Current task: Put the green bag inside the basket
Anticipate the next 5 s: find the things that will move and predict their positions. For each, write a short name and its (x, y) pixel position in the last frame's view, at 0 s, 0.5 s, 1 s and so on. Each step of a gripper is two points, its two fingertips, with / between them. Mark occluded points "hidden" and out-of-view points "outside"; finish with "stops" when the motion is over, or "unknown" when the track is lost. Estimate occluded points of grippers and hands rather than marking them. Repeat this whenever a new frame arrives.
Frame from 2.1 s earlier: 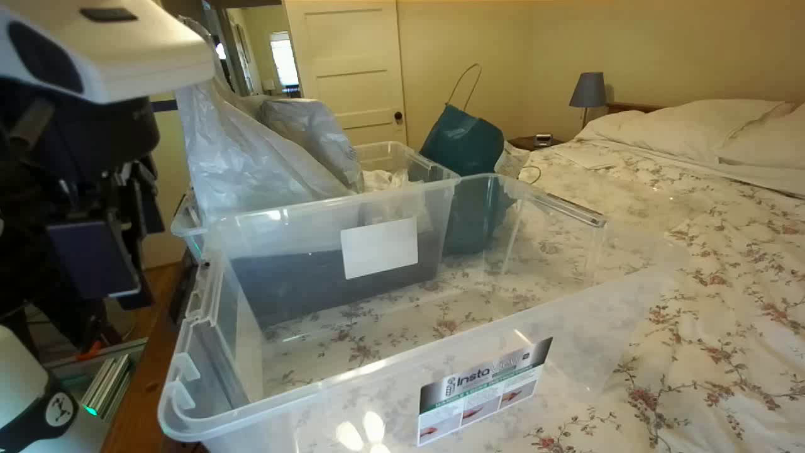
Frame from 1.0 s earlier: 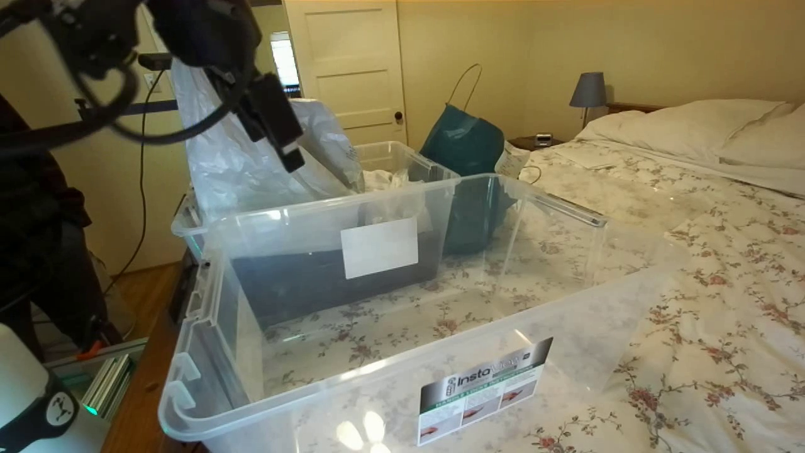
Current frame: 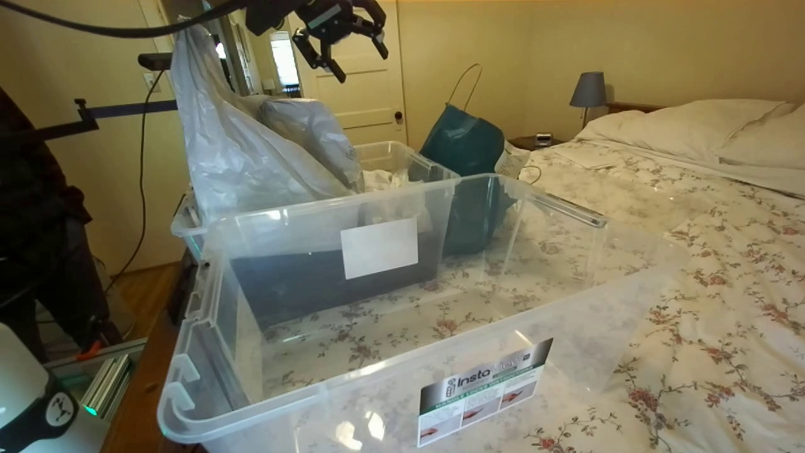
gripper: (385, 57)/(346, 79) (389, 56)/(350, 79) (418, 16)/(383, 51) (427, 24)/(402, 58) (452, 29)/(436, 64) (482, 34)/(469, 70) (476, 30)/(465, 66) (460, 14)/(446, 49) (481, 23)/(468, 57) (481, 39)/(468, 71) (476, 44)/(461, 76)

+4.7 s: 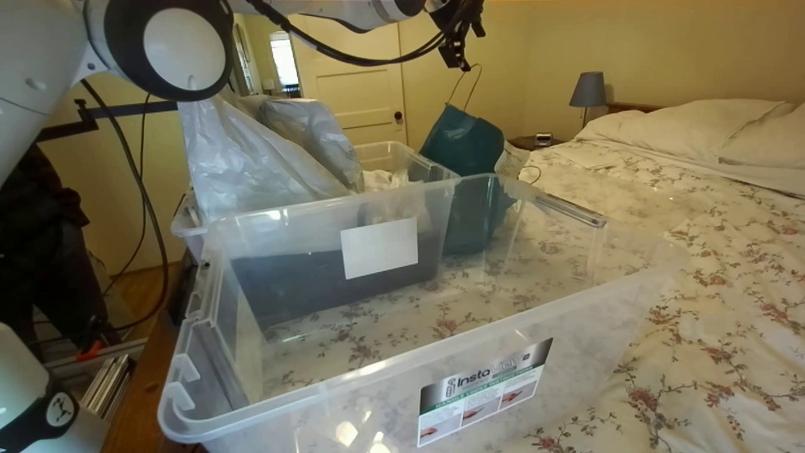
green paper bag: (468, 179) (468, 179) (468, 179) (468, 179) (468, 179) (473, 175) (486, 168) (515, 136) (529, 93) (552, 47) (535, 22)
gripper: (482, 37)/(468, 70) (475, 44)/(461, 77) (479, 47)/(468, 81) (485, 45)/(476, 78) (482, 54)/(470, 87) (504, 13)/(487, 54) outside/(508, 27) outside outside outside outside

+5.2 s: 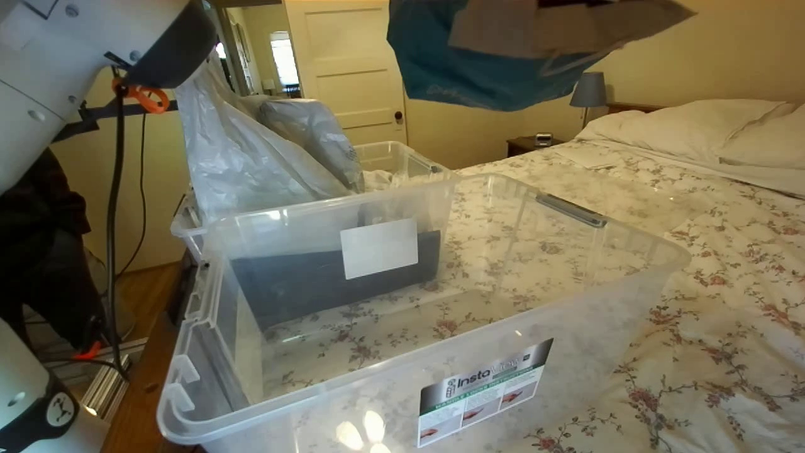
green paper bag: (516, 19) (514, 42) (563, 60) (542, 70) (572, 79) (599, 87) (644, 78) (700, 76) (632, 48) (682, 89) (612, 99)

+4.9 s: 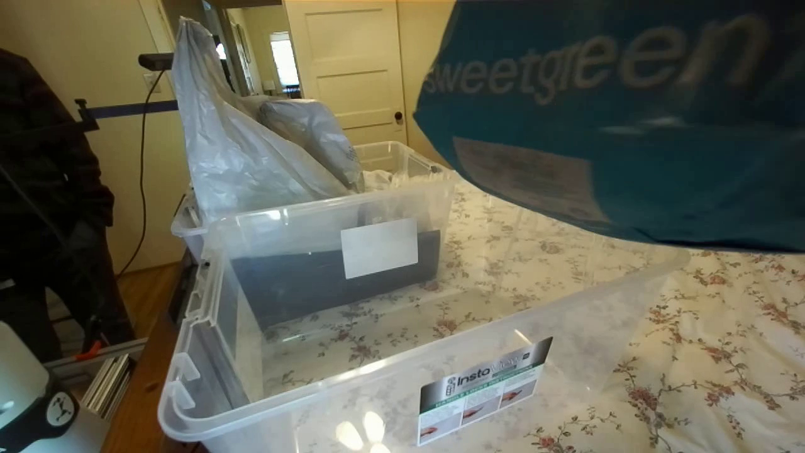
green paper bag: (629, 94) (499, 130) (459, 208) (447, 255) (445, 270) (462, 273) (472, 274) (474, 274) (465, 277) (453, 280) (453, 282)
gripper: outside outside outside outside/(465, 37) (545, 35)/(504, 83) (607, 85)/(561, 124) (643, 47)/(590, 89) (640, 50)/(588, 91) (626, 75)/(574, 110) (549, 164)/(500, 176) (545, 136)/(491, 147)

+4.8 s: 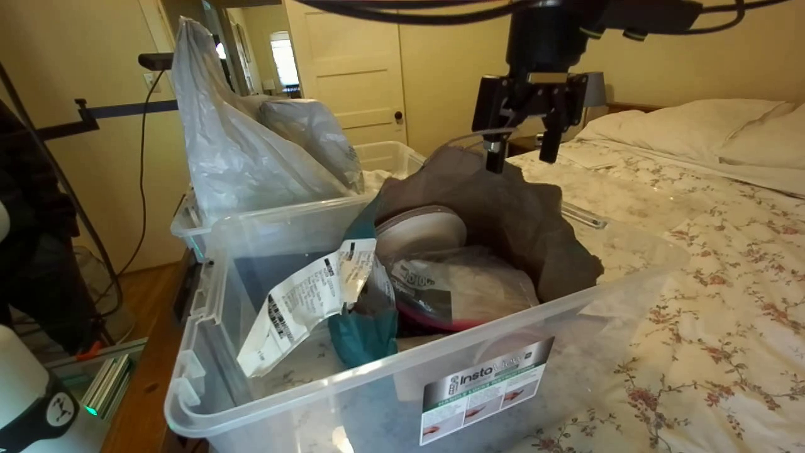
gripper: (547, 164)/(497, 173) (497, 106)/(446, 117) (557, 98)/(492, 120) (618, 152)/(521, 178) (507, 242)/(433, 245) (501, 249)/(430, 249) (517, 295)/(452, 311) (578, 310)/(517, 340) (588, 319)/(523, 349) (593, 324)/(554, 343) (584, 301)/(582, 302)

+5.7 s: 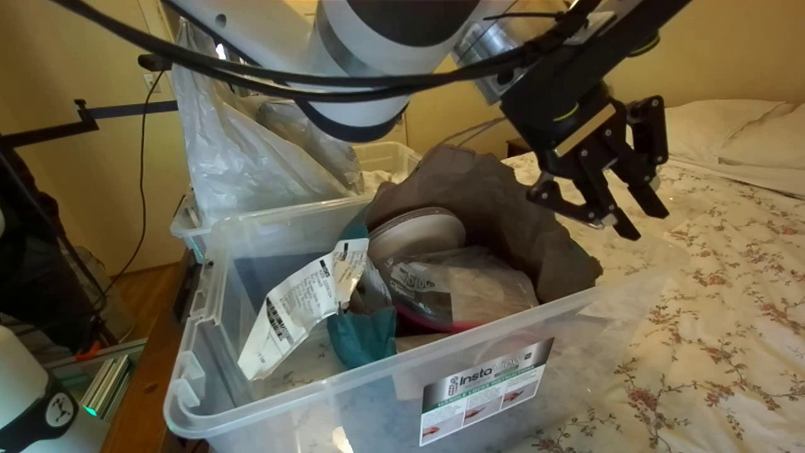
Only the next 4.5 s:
gripper: (654, 213)/(632, 231) (556, 289)/(504, 320) (518, 290)/(455, 321) (537, 296)/(475, 328) (556, 304)/(497, 332) (573, 324)/(548, 337) (568, 322)/(566, 323) (576, 218)/(574, 219) (576, 122)/(574, 123) (578, 163)/(565, 170)

